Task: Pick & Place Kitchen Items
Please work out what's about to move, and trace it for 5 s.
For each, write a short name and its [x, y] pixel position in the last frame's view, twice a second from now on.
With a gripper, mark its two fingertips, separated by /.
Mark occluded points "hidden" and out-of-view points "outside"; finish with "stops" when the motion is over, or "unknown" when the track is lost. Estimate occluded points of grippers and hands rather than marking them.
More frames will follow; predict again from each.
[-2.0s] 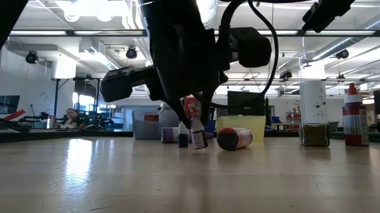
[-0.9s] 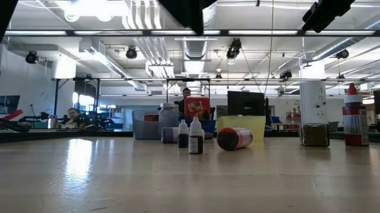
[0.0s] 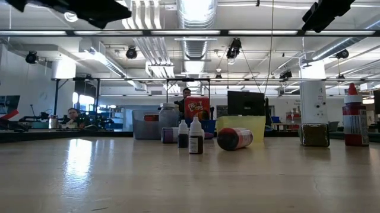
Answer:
robot's left gripper: [132, 10]/[130, 7] [109, 38]/[107, 35] [104, 57]/[102, 55] [100, 79]/[98, 77] [99, 82]/[97, 80] stops
robot's right gripper: [304, 30]/[304, 30] [304, 30]/[304, 30] [304, 30]/[304, 30] [304, 30]/[304, 30] [304, 30]/[304, 30] [302, 32]/[302, 32] [268, 40]/[268, 40] [248, 52]/[248, 52] [232, 46]/[232, 46] [217, 66]/[213, 69] [204, 98]/[198, 101]

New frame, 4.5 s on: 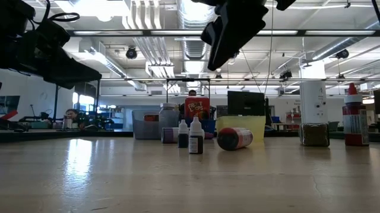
robot's right gripper: [217, 66]/[213, 69] [204, 98]/[198, 101] [197, 107]/[193, 108] [197, 116]/[193, 116] [199, 128]/[196, 128] [194, 133]/[191, 133] [194, 144]/[192, 143] [195, 144]/[192, 143] [195, 131]/[192, 131] stops

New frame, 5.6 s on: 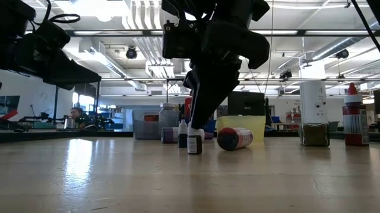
small dark dropper bottle with white cap and label: [195, 136] [198, 133] [214, 77] [222, 84] [229, 92] [234, 96] hidden hidden hidden hidden hidden
robot's right gripper: [195, 129]/[193, 129] [197, 126]/[196, 126] [213, 74]/[213, 75] [227, 64]/[228, 64] [231, 86]/[233, 87] [232, 97]/[234, 97] [226, 107]/[227, 108] [224, 117]/[225, 117] [225, 126]/[226, 127] [225, 127]/[227, 128] [224, 123]/[226, 123]

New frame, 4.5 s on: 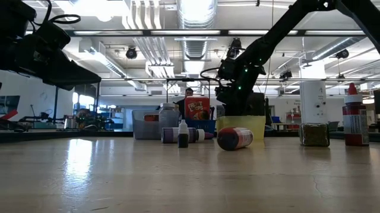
robot's right gripper: [225, 127]/[227, 128] [224, 123]/[226, 123] [225, 120]/[227, 120] [224, 112]/[225, 113] [215, 88]/[216, 89] [196, 53]/[195, 55] [182, 69]/[180, 73] [178, 98]/[177, 100] [181, 127]/[181, 128] [181, 135]/[181, 135] [181, 134]/[181, 134]

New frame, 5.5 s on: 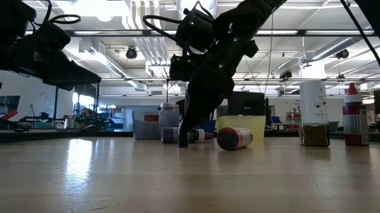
small dark blue dropper bottle with white cap: [183, 134] [184, 128] [201, 99] [225, 77] [238, 81] [241, 91] [241, 100] [240, 109] [239, 115] hidden hidden
robot's right gripper: [181, 134]/[181, 134] [181, 133]/[181, 133] [197, 103]/[197, 104] [224, 68]/[225, 69] [238, 84]/[240, 85] [239, 90]/[241, 90] [239, 97]/[241, 98] [233, 109]/[235, 109] [233, 119]/[235, 120] [234, 127]/[236, 127] [234, 131]/[237, 131]

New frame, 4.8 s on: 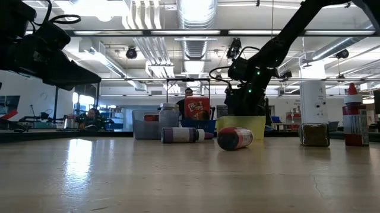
robot's right gripper: [234, 131]/[236, 131] [233, 131]/[237, 131] [233, 126]/[235, 126] [232, 105]/[235, 106] [238, 77]/[239, 79] [267, 64]/[268, 66] [327, 59]/[328, 61] [347, 65]/[348, 67] [364, 82]/[364, 83] [359, 89]/[359, 91] [353, 103]/[353, 104]

